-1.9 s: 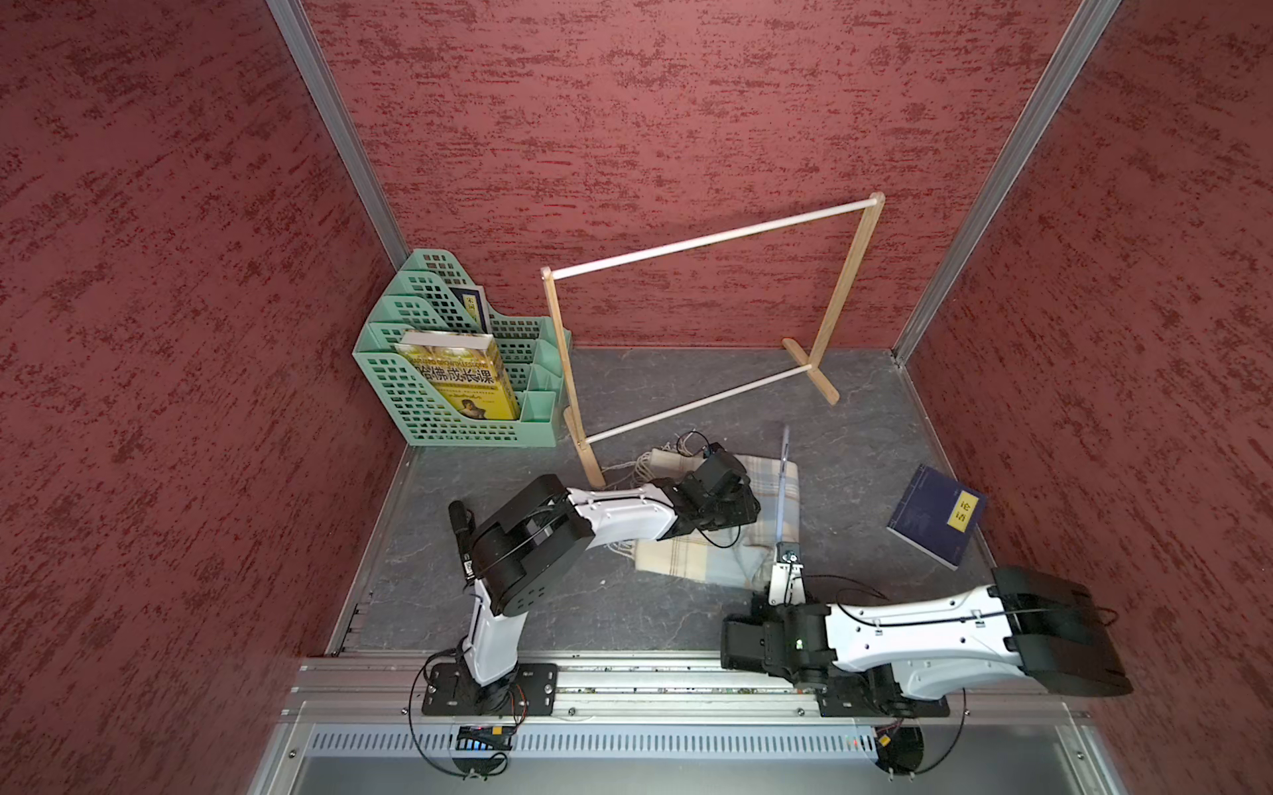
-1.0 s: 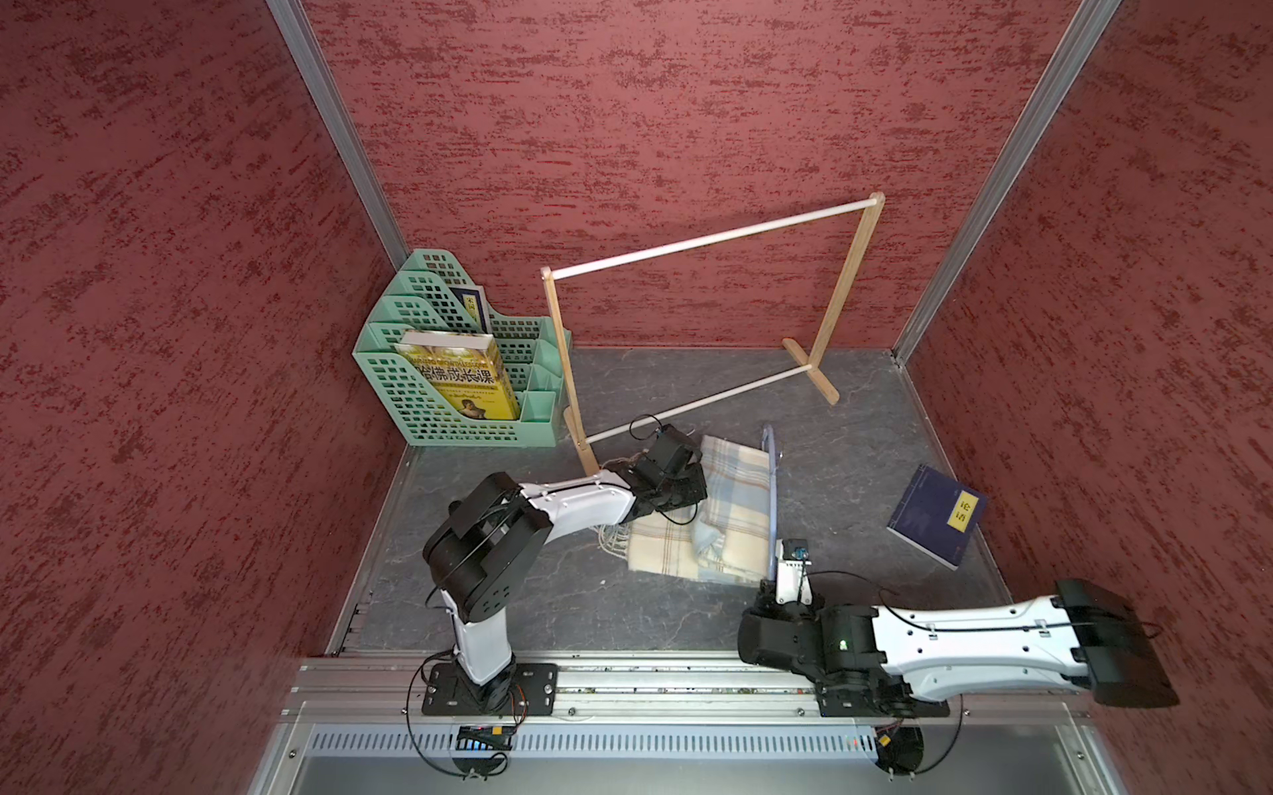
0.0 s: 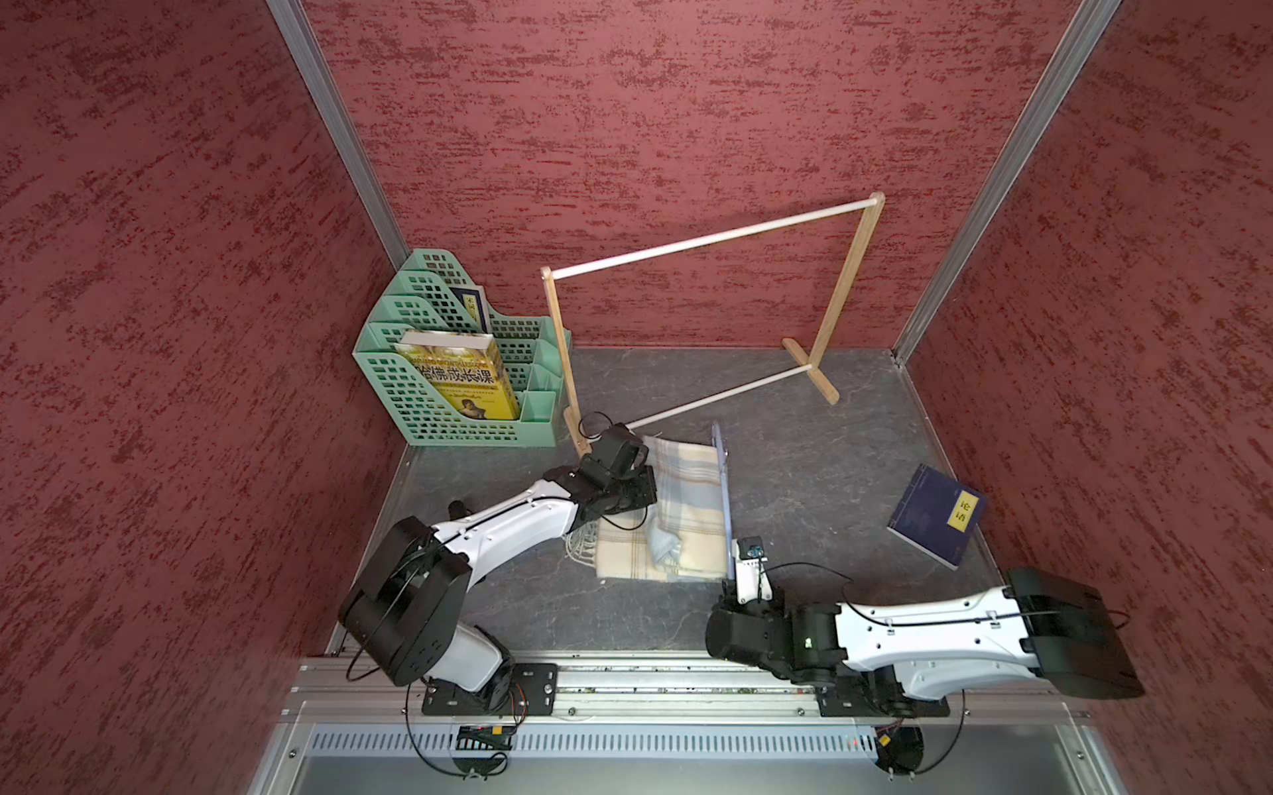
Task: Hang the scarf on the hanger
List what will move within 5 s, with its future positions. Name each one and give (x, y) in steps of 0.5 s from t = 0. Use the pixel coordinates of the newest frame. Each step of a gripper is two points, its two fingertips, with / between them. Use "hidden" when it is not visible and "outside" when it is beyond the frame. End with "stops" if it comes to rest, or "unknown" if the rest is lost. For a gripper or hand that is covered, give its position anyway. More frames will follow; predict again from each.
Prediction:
beige plaid scarf: (658, 511) (639, 508) (630, 508) (655, 497) (665, 502) (656, 501) (646, 505) (639, 505) (640, 510) (639, 511) (653, 505)
light blue hanger: (724, 505) (699, 503) (692, 500) (729, 491) (739, 492) (720, 491) (706, 491) (702, 495) (704, 499) (704, 499) (719, 490)
robot's left gripper: (653, 489)/(653, 489) (654, 469)/(654, 469) (663, 453)/(663, 453) (687, 451)/(687, 451) (668, 462)/(668, 462) (662, 451)/(663, 451) (662, 450)/(663, 450) (613, 464)/(614, 464) (587, 493)/(588, 493) (584, 509)/(584, 509) (602, 509)/(602, 509)
robot's right gripper: (724, 583)/(730, 582) (697, 585)/(703, 584) (691, 584)/(697, 583) (742, 563)/(748, 563) (747, 568)/(752, 568) (726, 564)/(731, 563) (707, 568)/(712, 568) (708, 569)/(713, 568) (715, 571)/(720, 570) (715, 571)/(720, 570) (733, 561)/(738, 560)

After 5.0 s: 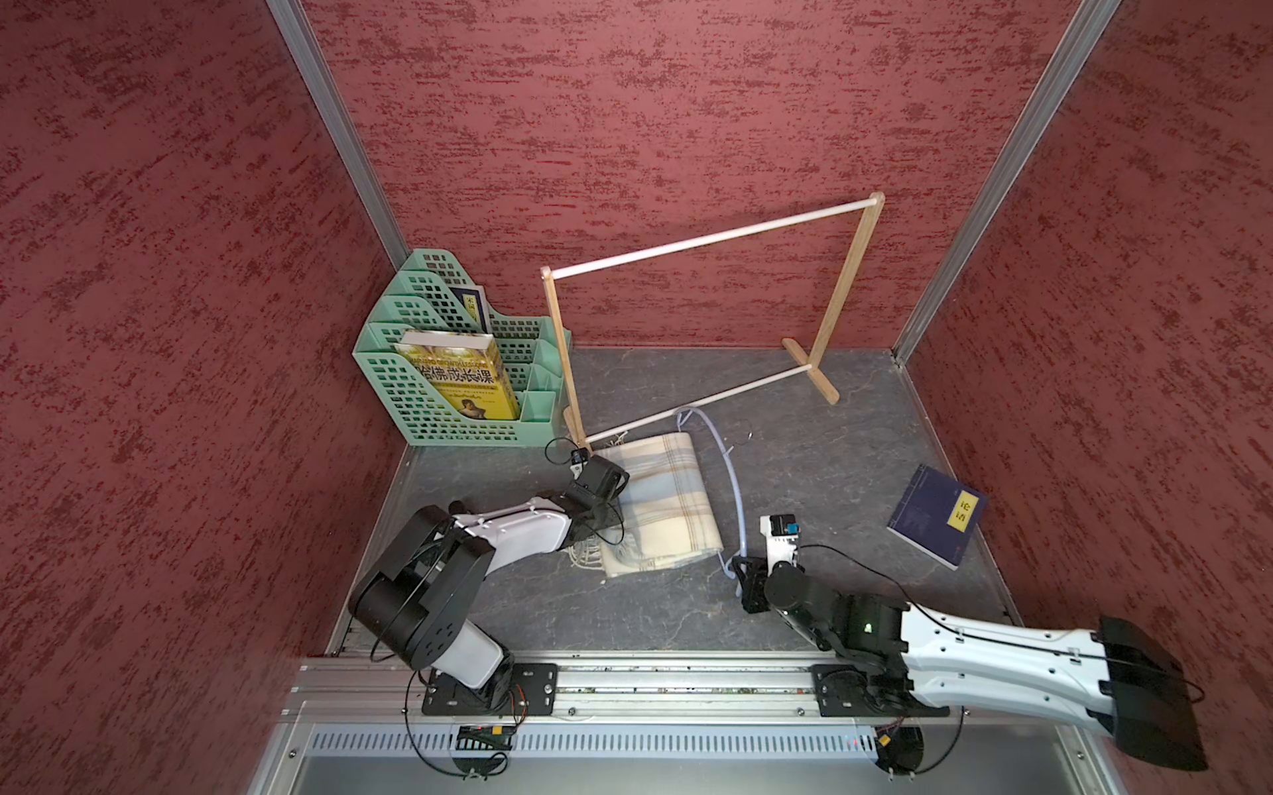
beige plaid scarf: (654, 505) (669, 490) (681, 475) (688, 473) (685, 462) (682, 461) (684, 459) (686, 446) (693, 403) (665, 379) (662, 382)
light blue hanger: (720, 489) (724, 462) (728, 443) (732, 441) (718, 425) (709, 425) (706, 424) (708, 406) (705, 355) (679, 323) (665, 323)
robot's left gripper: (604, 509)/(604, 509) (629, 506)/(629, 506) (639, 492)/(639, 492) (656, 493)/(657, 493) (661, 487)/(662, 486) (664, 487)/(665, 487) (662, 493)/(675, 493) (650, 498)/(682, 499) (587, 465)/(625, 461) (573, 459)/(611, 456) (564, 455)/(603, 450)
robot's right gripper: (735, 560)/(740, 559) (743, 533)/(748, 532) (758, 517)/(764, 515) (758, 511)/(764, 510) (758, 493)/(765, 491) (756, 486)/(763, 484) (756, 483)/(763, 481) (757, 475)/(764, 473) (757, 409)/(764, 407) (732, 372)/(738, 369) (717, 371)/(723, 368)

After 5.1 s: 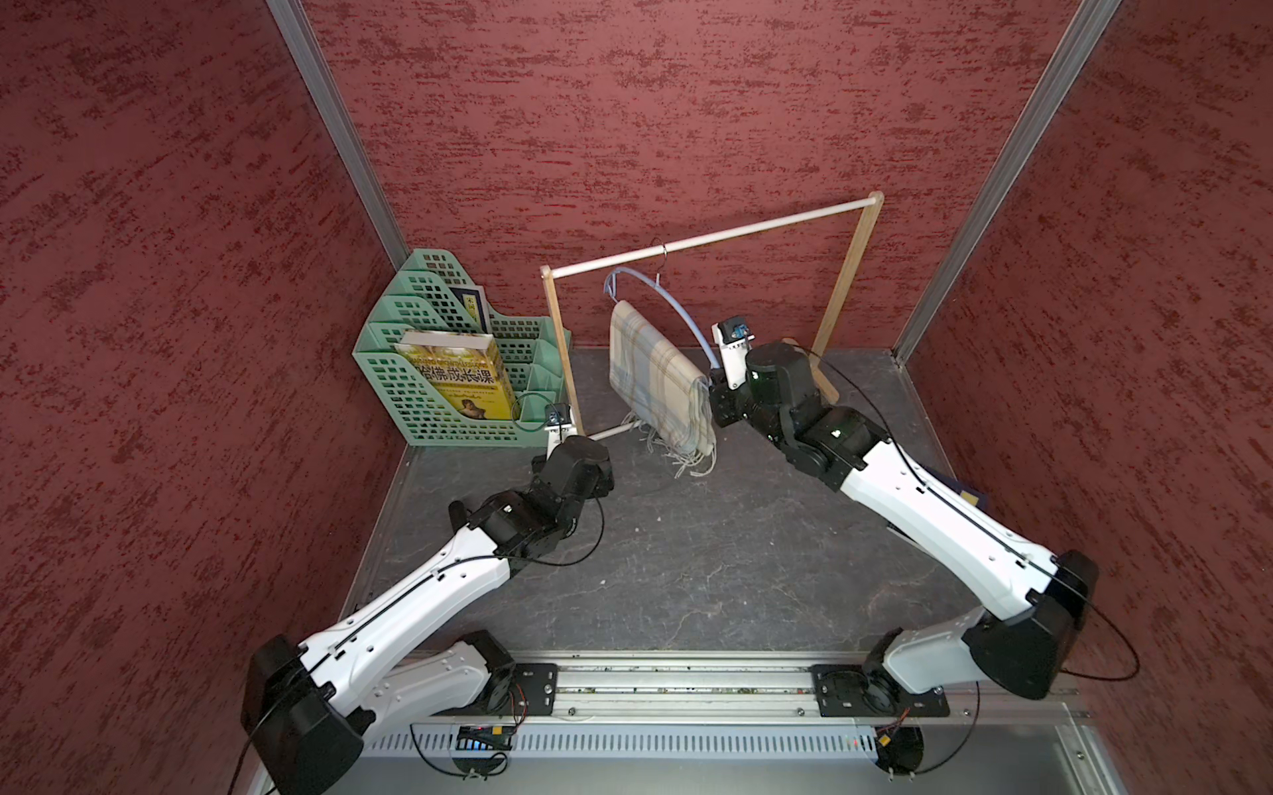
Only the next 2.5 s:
robot's left gripper: (564, 454)/(602, 450) (563, 446)/(608, 442) (551, 433)/(606, 431) (472, 443)/(522, 431) (496, 450)/(542, 445) (501, 444)/(547, 442)
robot's right gripper: (715, 370)/(722, 368) (685, 378)/(729, 365) (730, 449)/(780, 439) (845, 441)/(899, 453) (822, 447)/(869, 452) (819, 440)/(866, 444)

